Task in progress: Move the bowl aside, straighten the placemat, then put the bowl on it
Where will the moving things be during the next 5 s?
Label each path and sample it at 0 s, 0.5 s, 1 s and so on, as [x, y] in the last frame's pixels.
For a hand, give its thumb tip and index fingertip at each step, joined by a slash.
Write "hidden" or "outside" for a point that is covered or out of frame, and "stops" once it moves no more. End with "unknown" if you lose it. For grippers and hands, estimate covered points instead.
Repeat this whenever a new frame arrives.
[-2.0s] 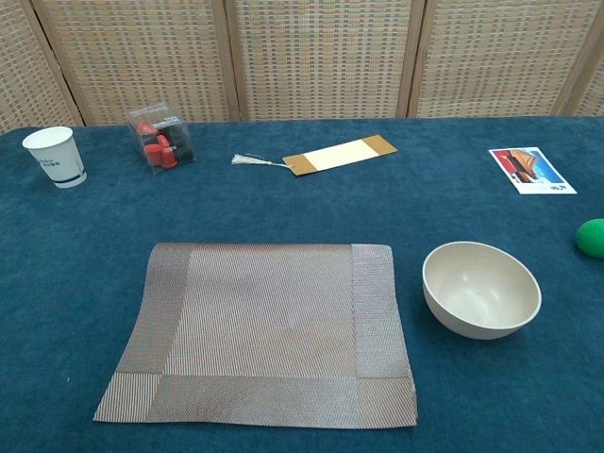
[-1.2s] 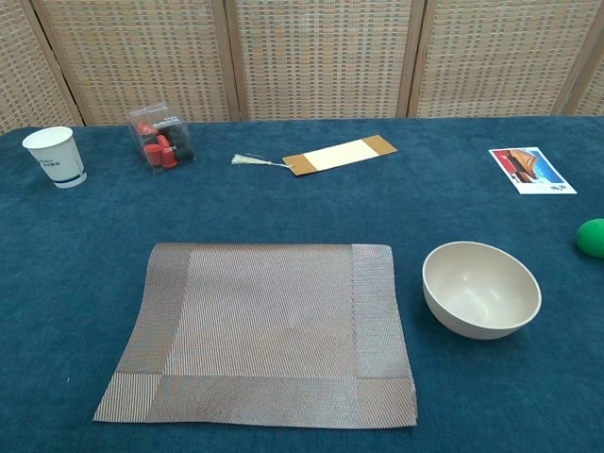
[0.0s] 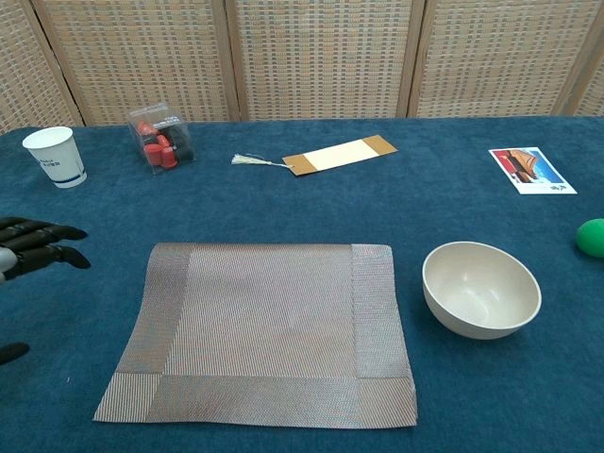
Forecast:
woven brown placemat: [267, 330] [267, 330] [267, 330] [267, 330] [270, 329] [270, 328] [272, 327] [270, 324] [268, 305] [275, 262] [277, 272]
left robot hand: [27, 347]/[90, 266] [101, 396]/[159, 323] [99, 423]/[158, 347] [87, 418]/[143, 349] [102, 409]/[147, 359] [108, 404]/[144, 370] [117, 392]/[133, 383] [130, 348]/[137, 349] [157, 230]/[164, 221] [179, 144]/[186, 128] [181, 120]/[192, 60]

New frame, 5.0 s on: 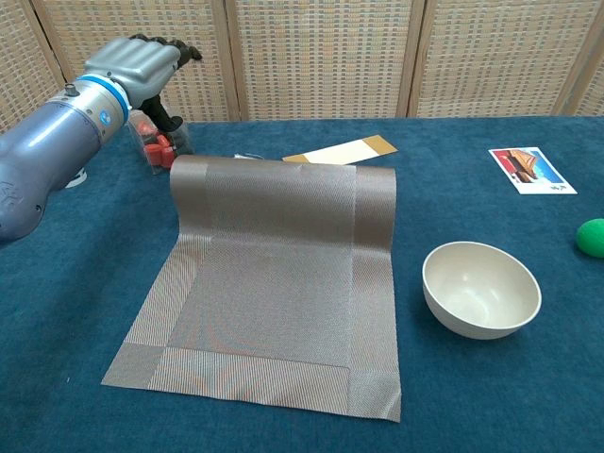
beige bowl: [480, 290] [480, 290] [480, 290] [480, 290] [480, 290] [480, 290] [480, 290] [486, 282] [504, 230] [545, 169] [554, 136]
left robot hand: [181, 120]/[192, 60] [151, 134]/[160, 45] [33, 183]/[57, 74] outside outside outside outside outside outside outside outside
right robot hand: outside outside outside outside [584, 367]/[542, 294] [531, 368]/[498, 309] [496, 351]/[485, 321] [489, 339]/[496, 322] [502, 282]/[512, 265] [543, 217]/[554, 198] [554, 181]/[562, 160]

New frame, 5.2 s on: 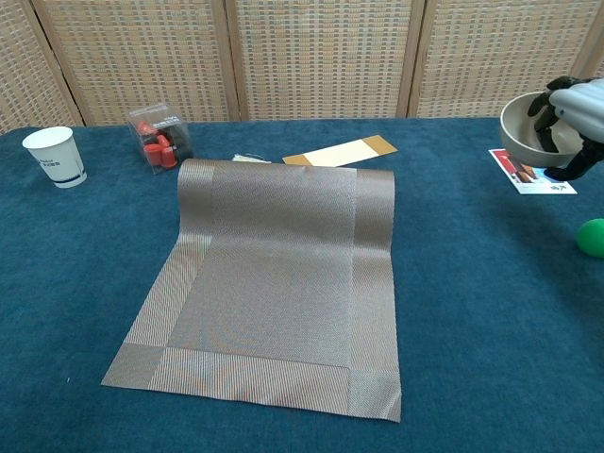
beige bowl: [545, 130] [523, 161] [517, 183] [524, 184] stops
right robot hand: [545, 173]/[553, 153] [538, 196]/[542, 177] [530, 215]/[528, 192] [536, 237]/[504, 187] [514, 293]/[453, 210] [477, 377]/[385, 257] [441, 441]/[343, 313] [416, 427]/[334, 302] [390, 412]/[321, 301] [367, 394]/[315, 316] [360, 382]/[338, 338]

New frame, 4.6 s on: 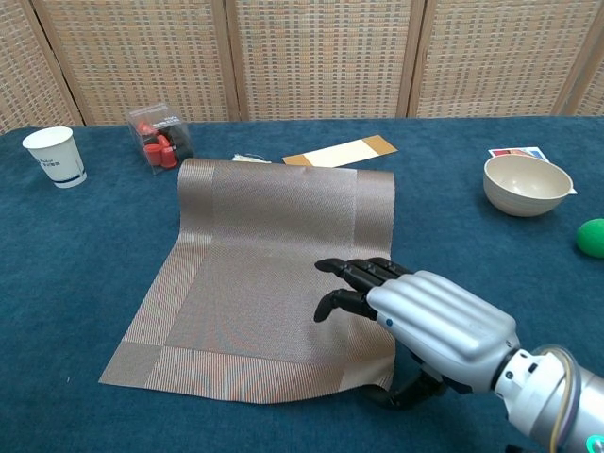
woven brown placemat: [276, 272] [276, 271] [276, 270] [284, 273] [320, 275] [372, 271] [424, 262] [434, 262] stops
right robot hand: [364, 392]/[317, 320] [360, 379]/[344, 342] [357, 373]/[361, 358] [401, 358]/[404, 343] [480, 304]/[488, 291] [552, 266]/[552, 249] [590, 211]/[591, 195] [600, 205]/[576, 142] outside outside outside

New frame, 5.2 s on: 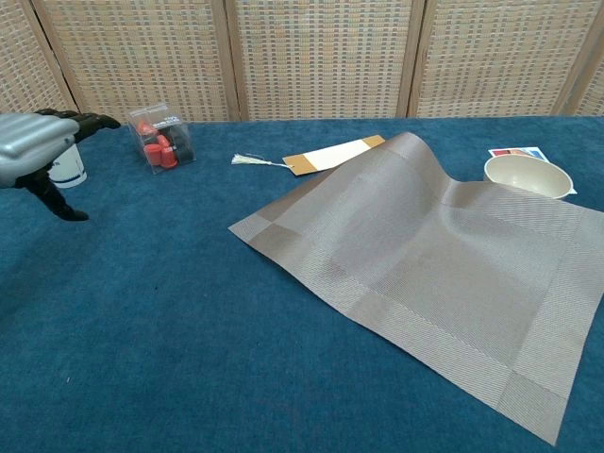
woven brown placemat: [438, 263] [438, 263] [438, 263] [438, 263] [442, 263] [448, 261] [451, 260] [449, 260] [448, 261] [442, 262] [400, 269]
left robot hand: [87, 217]/[119, 126] [166, 210]/[201, 129] [205, 231]/[244, 152] [229, 237]/[270, 165] [244, 232]/[281, 172] [261, 226]/[292, 183] [271, 223]/[291, 202] [267, 225]/[272, 222] [265, 223]/[270, 221] [241, 220]/[245, 219] [190, 236]/[196, 235]

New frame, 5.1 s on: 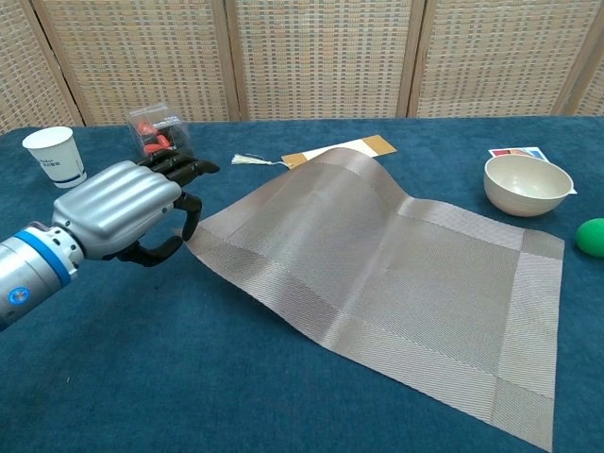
woven brown placemat: [392, 270] [363, 278] [342, 298] [338, 306] [337, 310] [334, 315] stops
left robot hand: [180, 239]/[186, 239] [141, 263]/[147, 262] [119, 333]/[126, 335] [112, 375]/[119, 378] [104, 395]/[128, 382] [90, 413]/[142, 370] [53, 338]/[107, 242] [9, 237]/[25, 131] outside outside outside
right robot hand: outside outside outside outside outside outside outside outside [588, 194]/[570, 141] [566, 205]/[554, 163] [558, 210]/[549, 174]

